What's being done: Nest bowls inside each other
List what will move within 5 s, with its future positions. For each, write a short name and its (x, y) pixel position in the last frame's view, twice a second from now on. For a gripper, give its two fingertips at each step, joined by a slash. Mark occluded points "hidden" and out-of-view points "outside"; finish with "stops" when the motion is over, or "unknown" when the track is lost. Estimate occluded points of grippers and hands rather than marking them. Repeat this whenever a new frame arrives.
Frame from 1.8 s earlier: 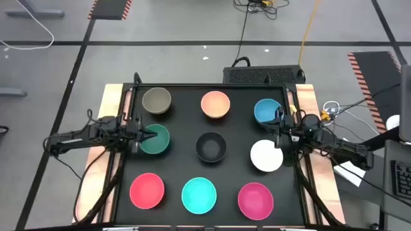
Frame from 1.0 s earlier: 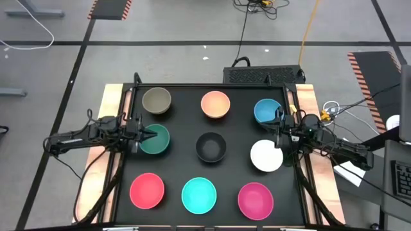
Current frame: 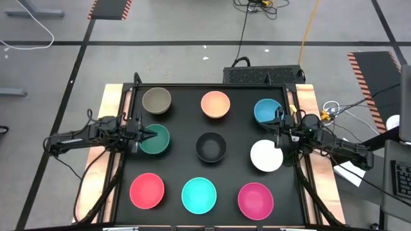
left gripper: (157, 135)/(157, 133) (157, 135)/(157, 133) (157, 135)/(157, 133) (157, 135)/(157, 133) (155, 131)/(155, 129) (153, 128)/(153, 126) (151, 128)/(151, 126) (149, 128)/(149, 126) (148, 124)/(148, 122) (148, 120)/(148, 118) (148, 116)/(148, 115)
right gripper: (261, 124)/(261, 123) (261, 124)/(261, 123) (261, 124)/(261, 123) (261, 124)/(261, 123) (261, 124)/(261, 122) (262, 123)/(262, 121) (264, 121)/(264, 119) (266, 120)/(266, 118) (267, 117)/(269, 113) (269, 114)/(271, 107) (271, 112)/(275, 102)

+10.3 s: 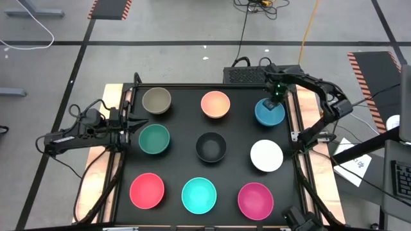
blue bowl: (270, 112) (265, 109) (253, 105) (239, 120) (226, 129) (220, 134) (217, 140) (216, 143) (213, 143) stops
right gripper: (272, 105)/(275, 101) (269, 102)/(272, 98) (260, 98)/(262, 94) (246, 113)/(248, 109) (232, 120)/(234, 116) (226, 124)/(228, 120) (222, 130)/(224, 126) (218, 133)/(220, 129) (214, 132)/(216, 128) (213, 133)/(214, 129) (212, 136)/(214, 130)

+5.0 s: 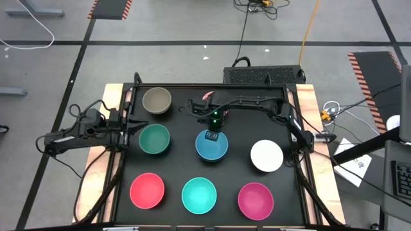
left gripper: (149, 123)/(149, 121) (149, 123)/(149, 121) (149, 123)/(149, 121) (151, 116)/(152, 110) (153, 110)/(154, 98) (154, 106)/(155, 93) (153, 106)/(151, 95) (155, 107)/(148, 99) (156, 109)/(148, 101) (156, 111)/(150, 103) (159, 114)/(153, 105)
right gripper: (212, 136)/(214, 130) (211, 135)/(215, 125) (214, 117)/(216, 104) (220, 119)/(221, 107) (226, 120)/(227, 109) (230, 121)/(232, 112) stops

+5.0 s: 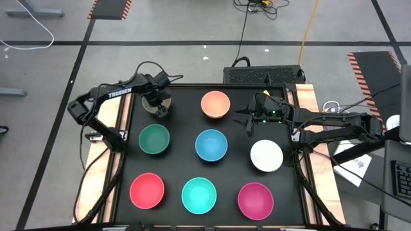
gray bowl: (157, 101) (156, 98) (158, 93) (171, 98) (189, 116) (207, 127) (210, 133) (214, 145) stops
left gripper: (159, 114)/(153, 105) (158, 110)/(156, 107) (160, 107)/(158, 104) (169, 112)/(168, 108) (181, 128)/(182, 124) (195, 138)/(197, 135) (199, 144)/(201, 141) (203, 157)/(205, 153) (203, 159)/(206, 152) (199, 157)/(202, 147) (190, 150)/(193, 137)
right gripper: (232, 120)/(234, 111) (232, 120)/(234, 111) (232, 120)/(234, 111) (233, 118)/(235, 109) (236, 113)/(238, 104) (241, 114)/(244, 105) (258, 121)/(258, 111) (257, 124)/(257, 114) stops

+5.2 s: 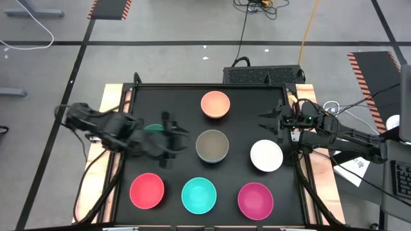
left gripper: (186, 148)/(189, 133) (170, 143)/(172, 129) (154, 138)/(155, 125) (145, 133)/(145, 121) (145, 132)/(145, 121) (146, 132)/(146, 121) (146, 133)/(146, 122) (146, 134)/(146, 123) (145, 135)/(145, 124) stops
right gripper: (258, 125)/(259, 116) (259, 125)/(259, 115) (259, 125)/(259, 115) (264, 133)/(264, 124) (269, 140)/(269, 133) (272, 145)/(272, 136) (273, 147)/(274, 137) (273, 148)/(275, 138) (272, 149)/(275, 139) (269, 150)/(272, 142) (265, 151)/(267, 147)

